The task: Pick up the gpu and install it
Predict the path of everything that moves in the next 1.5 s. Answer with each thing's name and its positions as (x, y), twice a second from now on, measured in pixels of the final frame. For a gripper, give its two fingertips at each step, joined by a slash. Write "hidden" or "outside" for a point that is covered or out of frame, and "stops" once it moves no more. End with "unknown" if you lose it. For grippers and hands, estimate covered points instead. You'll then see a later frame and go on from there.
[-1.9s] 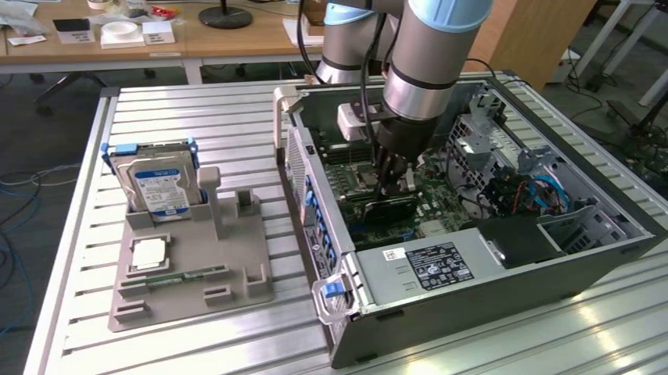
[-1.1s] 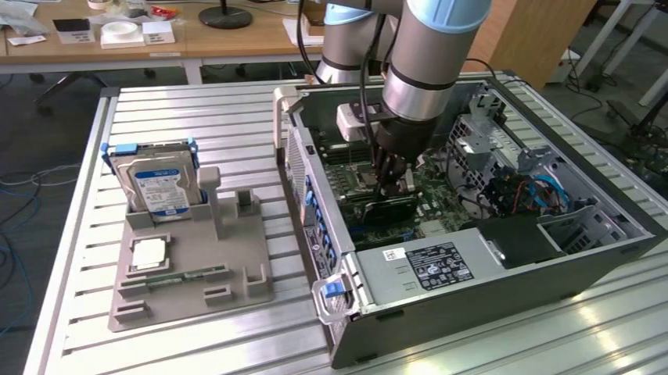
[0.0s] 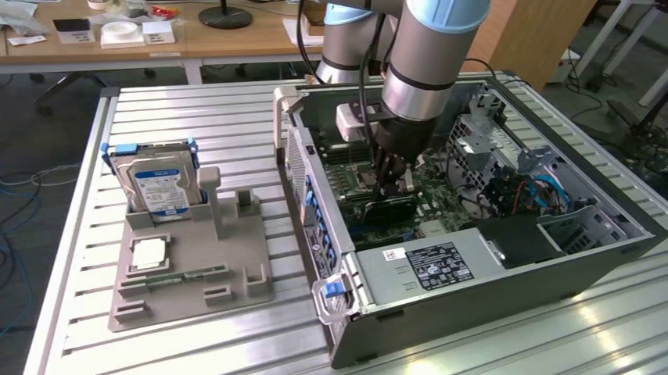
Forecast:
gripper: (379, 198)/(379, 199) (381, 192)/(381, 192) (382, 187)/(382, 187) (384, 182)/(384, 182)

